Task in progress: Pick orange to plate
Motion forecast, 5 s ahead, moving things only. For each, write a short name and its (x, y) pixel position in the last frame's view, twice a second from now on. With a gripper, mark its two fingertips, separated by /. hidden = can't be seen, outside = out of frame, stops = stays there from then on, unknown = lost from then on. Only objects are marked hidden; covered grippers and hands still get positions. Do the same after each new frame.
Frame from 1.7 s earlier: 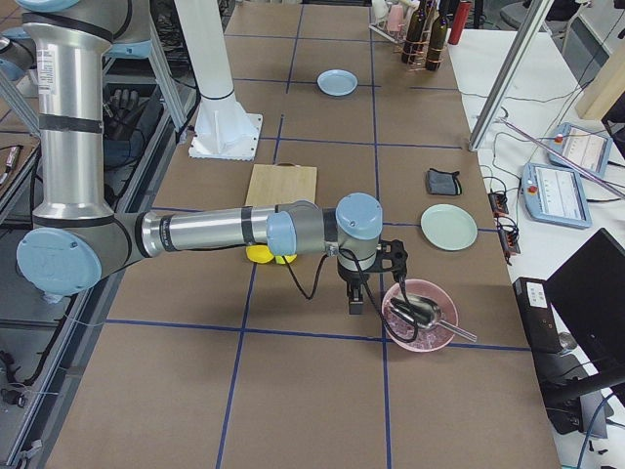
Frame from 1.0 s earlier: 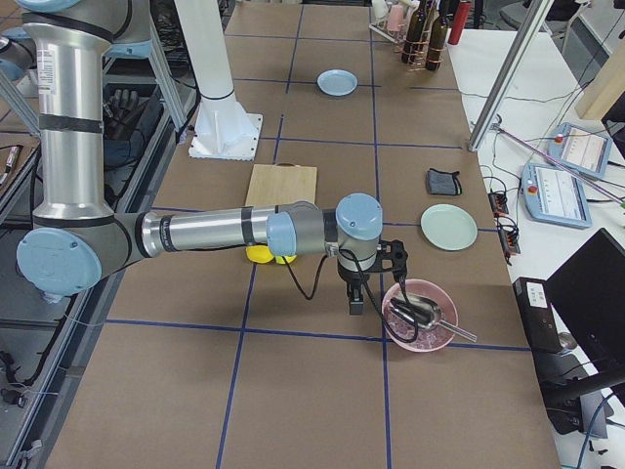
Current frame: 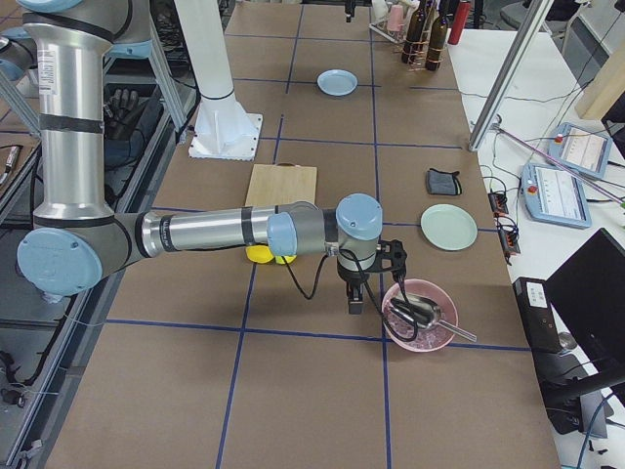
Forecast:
light blue plate: (337, 83) (337, 83) (337, 83) (337, 83) (339, 87) (342, 96) (345, 104) (346, 122) (343, 133) (340, 141) (340, 141)
robot's left gripper: (345, 23)/(341, 28) (340, 48)/(339, 54) (337, 67)/(336, 75) (335, 73)/(335, 80) (332, 79)/(332, 83) (332, 82)/(332, 82) (336, 91)/(336, 91) (335, 118)/(335, 119) (331, 130)/(331, 130) (330, 129)/(330, 131) (331, 116)/(333, 119)
robot's right gripper: (352, 275)/(354, 308) (350, 271)/(352, 304) (348, 269)/(351, 301) (348, 268)/(351, 300) (348, 268)/(351, 300) (349, 265)/(353, 297) (351, 262)/(355, 294) (351, 260)/(355, 292) (350, 258)/(355, 289) (348, 246)/(355, 276) (350, 217)/(352, 243)

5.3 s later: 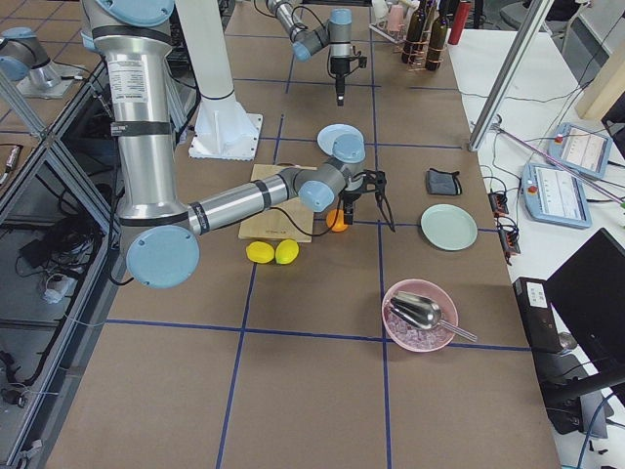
orange: (338, 221) (338, 221) (338, 221) (338, 221) (338, 221) (342, 191) (345, 161) (348, 141) (348, 132) (343, 135) (341, 137)
robot's left gripper: (332, 110)/(333, 114) (332, 110)/(334, 114) (331, 110)/(334, 114) (331, 110)/(334, 114) (331, 110)/(334, 114) (331, 109)/(334, 113) (331, 107)/(333, 110) (327, 100)/(329, 103) stops
robot's right gripper: (350, 199)/(348, 223) (347, 199)/(346, 221) (342, 204)/(341, 225) (341, 209)/(340, 230) (340, 212)/(339, 232) (339, 210)/(338, 228) (347, 166)/(345, 184) (353, 130)/(348, 146) (347, 127)/(343, 142) (343, 131)/(338, 145) (343, 132)/(339, 146)

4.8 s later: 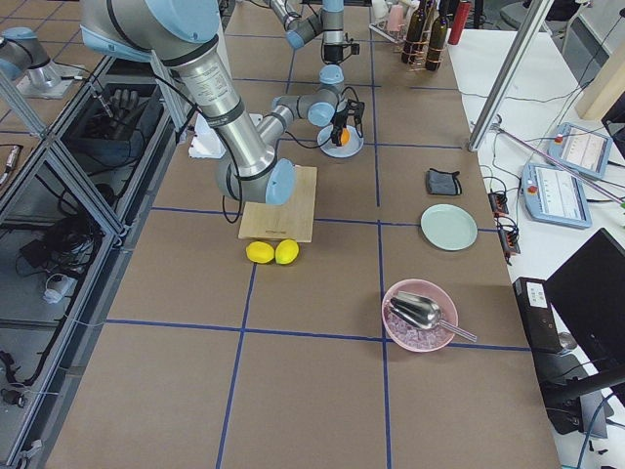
robot's left gripper: (326, 98)/(328, 101) (326, 98)/(328, 101) (326, 98)/(328, 102) (326, 98)/(328, 101) (326, 95)/(328, 98) (331, 80)/(328, 84) (352, 40)/(343, 45) (355, 7)/(347, 14) (346, 3)/(338, 10) stops
robot's right gripper: (343, 132)/(338, 146) (344, 133)/(339, 147) (344, 134)/(339, 148) (345, 129)/(340, 145) (346, 126)/(342, 144) (355, 163)/(356, 186) (358, 218)/(365, 246) (352, 259)/(362, 290) (347, 269)/(355, 302) (345, 272)/(353, 305) (346, 273)/(353, 306)

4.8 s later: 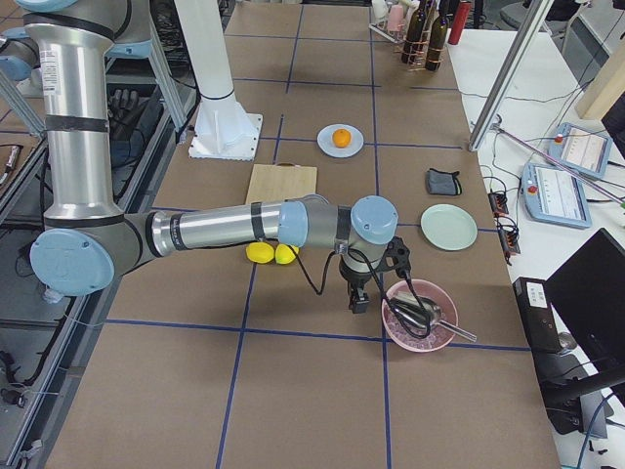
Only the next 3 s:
robot's right gripper: (345, 273)/(353, 306) (349, 272)/(357, 305) (358, 274)/(368, 306) (355, 280)/(367, 312) (350, 285)/(361, 318) (339, 290)/(349, 322) (342, 286)/(351, 319)

